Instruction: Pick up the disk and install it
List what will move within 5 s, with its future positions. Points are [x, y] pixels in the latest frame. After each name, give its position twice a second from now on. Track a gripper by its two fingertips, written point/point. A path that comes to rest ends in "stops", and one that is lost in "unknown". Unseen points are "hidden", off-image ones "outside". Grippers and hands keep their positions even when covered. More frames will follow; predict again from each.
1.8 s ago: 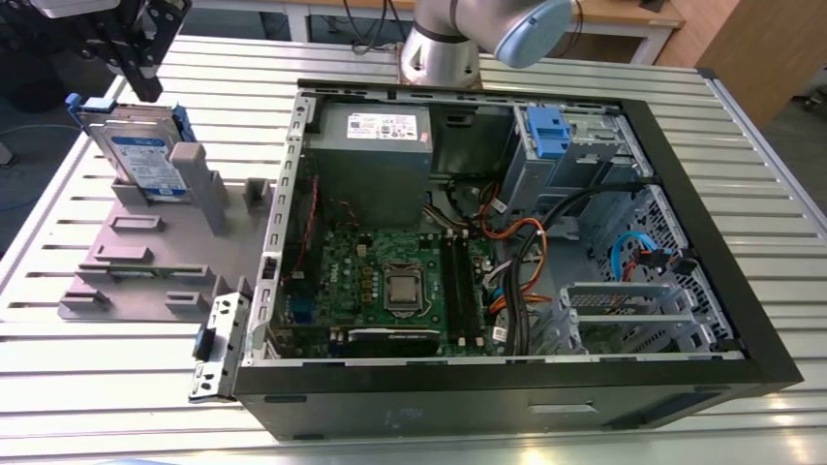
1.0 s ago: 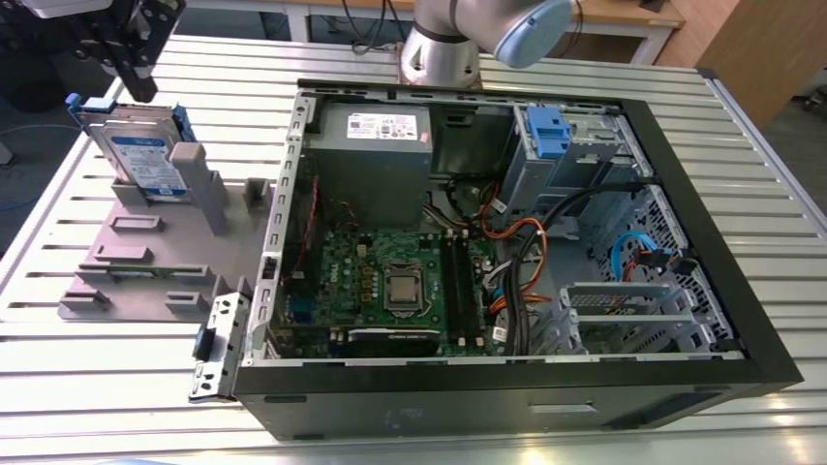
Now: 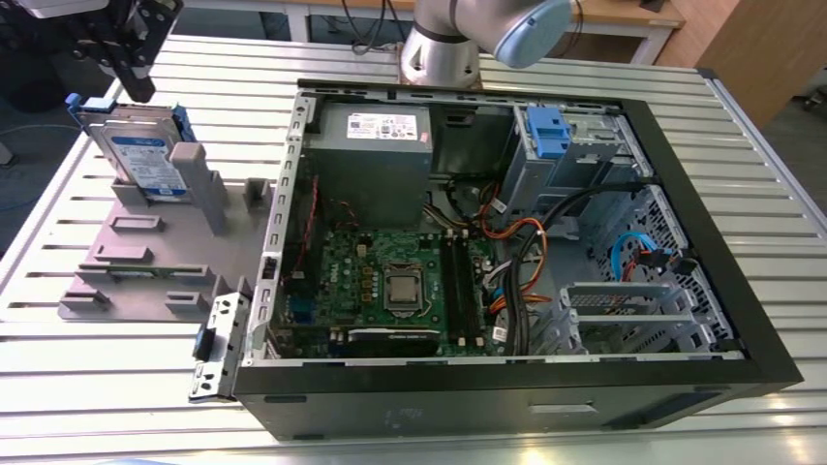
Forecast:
black robot gripper: [138, 102]/[149, 99] [137, 102]/[147, 99] [135, 102]/[145, 99] [132, 102]/[142, 99] [127, 103]/[137, 100] [125, 103]/[135, 101] [122, 104]/[132, 101] [111, 105]/[121, 102] stops

